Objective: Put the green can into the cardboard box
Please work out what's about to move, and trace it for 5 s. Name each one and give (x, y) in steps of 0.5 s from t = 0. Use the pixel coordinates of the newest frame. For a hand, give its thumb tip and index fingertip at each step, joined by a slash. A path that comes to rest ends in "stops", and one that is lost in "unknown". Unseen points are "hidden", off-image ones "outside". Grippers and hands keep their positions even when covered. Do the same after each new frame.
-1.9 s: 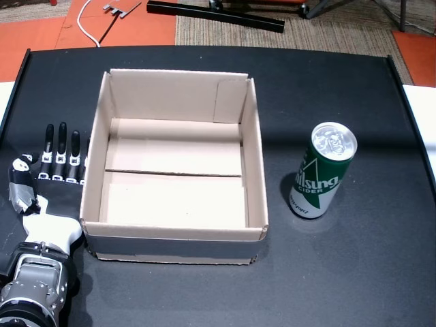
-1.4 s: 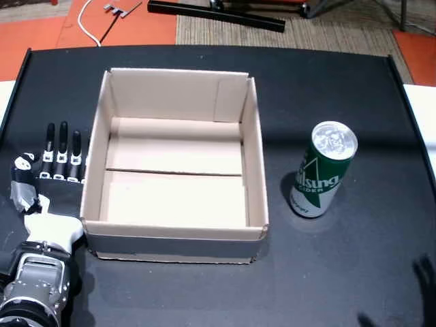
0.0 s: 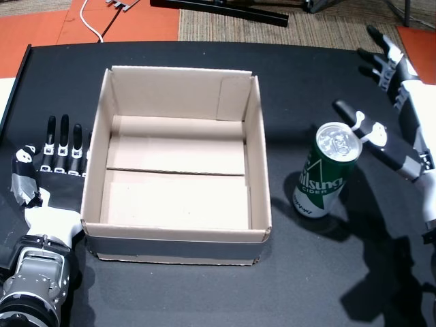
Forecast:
green soda can: (326, 171) (326, 171) (326, 171) (324, 169) (322, 167) (320, 165) (315, 162) (307, 158) (322, 157) (338, 156) (402, 8)
right robot hand: (335, 103)/(369, 28) (319, 117)/(348, 49) (327, 138)/(355, 94) (318, 141)/(345, 99) (309, 143)/(335, 104) (299, 144)/(325, 106) (282, 136)/(308, 99) (267, 130)/(292, 97) (285, 135)/(303, 111) (304, 141)/(314, 125) outside

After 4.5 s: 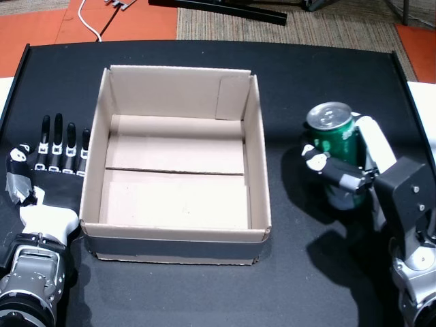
green soda can: (338, 156) (402, 8) hidden hidden hidden (210, 130) (204, 135) (176, 144) (162, 145) (164, 135) (165, 137)
open cardboard box: (175, 166) (176, 165) (179, 165) (183, 164) (187, 163) (189, 163) (191, 163) (192, 163) (191, 163) stops
left robot hand: (31, 148)/(46, 117) (33, 146)/(47, 114) (39, 144)/(53, 113) (41, 144)/(56, 112) (44, 144)/(58, 111) (45, 143)/(59, 111) (46, 143)/(59, 111) (45, 145)/(58, 112) stops
right robot hand: (304, 141)/(314, 125) outside outside outside (114, 1)/(131, 0) (156, 116)/(158, 72) (165, 163)/(164, 102) (146, 163)/(148, 102) (135, 153)/(139, 91) (129, 134)/(139, 71) outside

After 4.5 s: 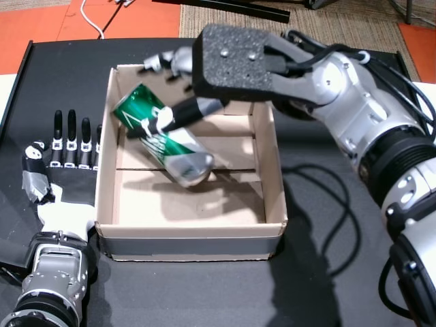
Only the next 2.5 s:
left robot hand: (46, 144)/(59, 112) (44, 147)/(57, 114) (42, 150)/(56, 117) (40, 152)/(54, 120) (38, 155)/(52, 123) (34, 153)/(48, 122)

